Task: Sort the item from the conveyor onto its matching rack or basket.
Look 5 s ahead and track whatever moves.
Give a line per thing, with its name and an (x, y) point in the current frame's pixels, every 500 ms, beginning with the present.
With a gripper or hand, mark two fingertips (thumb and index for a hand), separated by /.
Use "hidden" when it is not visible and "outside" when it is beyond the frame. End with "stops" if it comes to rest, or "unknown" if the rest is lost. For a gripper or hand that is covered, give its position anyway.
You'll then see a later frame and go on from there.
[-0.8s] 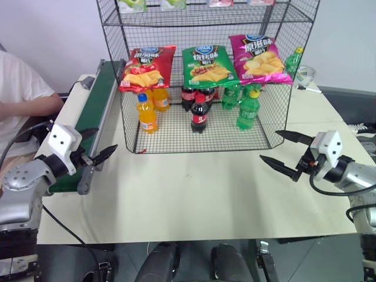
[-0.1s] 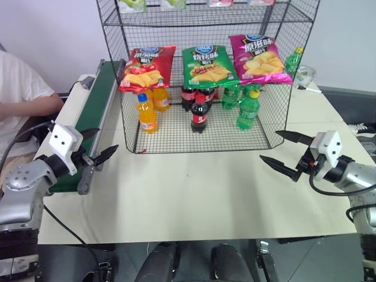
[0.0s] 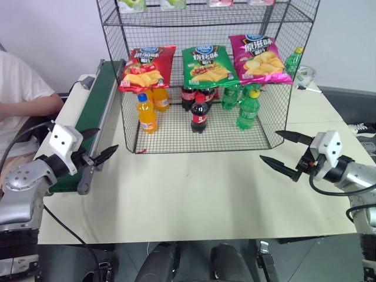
red chip bag: (147, 69) (147, 69) (147, 69) (147, 69) (106, 50) (91, 38) (96, 54) (103, 76) (100, 87) (94, 100) (88, 115)
left gripper: (100, 129)/(119, 145) (100, 128)/(120, 144) (99, 128)/(118, 145) (97, 127)/(116, 143) (98, 129)/(117, 145) (94, 132)/(112, 146) (82, 139)/(103, 154) (70, 147)/(93, 163) (48, 167)/(69, 186) (32, 178)/(50, 198) (35, 179)/(52, 198)
right gripper: (275, 132)/(259, 155) (274, 132)/(259, 155) (274, 131)/(259, 154) (273, 131)/(258, 155) (270, 131)/(255, 155) (266, 130)/(252, 154) (250, 140)/(240, 165) (230, 153)/(226, 179) (223, 147)/(219, 172) (217, 150)/(214, 176) (214, 151)/(211, 178)
hand on the left: outside outside outside (128, 72)/(140, 80) (69, 32)/(76, 43) (77, 24)/(81, 33) (55, 63)/(61, 70) (21, 110)/(31, 118) outside outside outside
hand on the right: outside outside (2, 98)/(1, 105) outside (12, 107)/(5, 120) outside outside (8, 88)/(2, 95) outside outside outside

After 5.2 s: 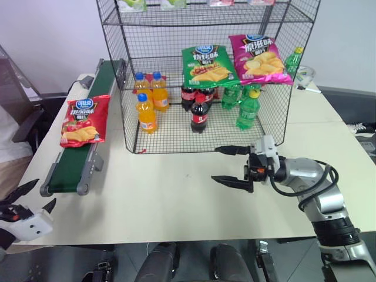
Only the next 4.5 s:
red chip bag: (85, 122) (77, 139) (69, 160) (64, 175) (54, 160) (82, 122) (125, 81) (146, 72) (147, 67) (148, 63)
left gripper: (39, 179)/(56, 198) (45, 176)/(62, 196) (48, 175)/(65, 193) (51, 173)/(63, 192) (43, 165)/(49, 171) (70, 121)/(74, 127) (114, 77)/(117, 83) (140, 73)/(141, 79) (144, 69)/(145, 75) (139, 49)/(151, 74)
right gripper: (214, 150)/(211, 177) (214, 149)/(211, 176) (215, 148)/(211, 175) (216, 147)/(212, 173) (227, 136)/(220, 161) (237, 123)/(223, 146) (243, 113)/(224, 135) (244, 109)/(223, 132) (247, 104)/(224, 125) (245, 105)/(222, 127)

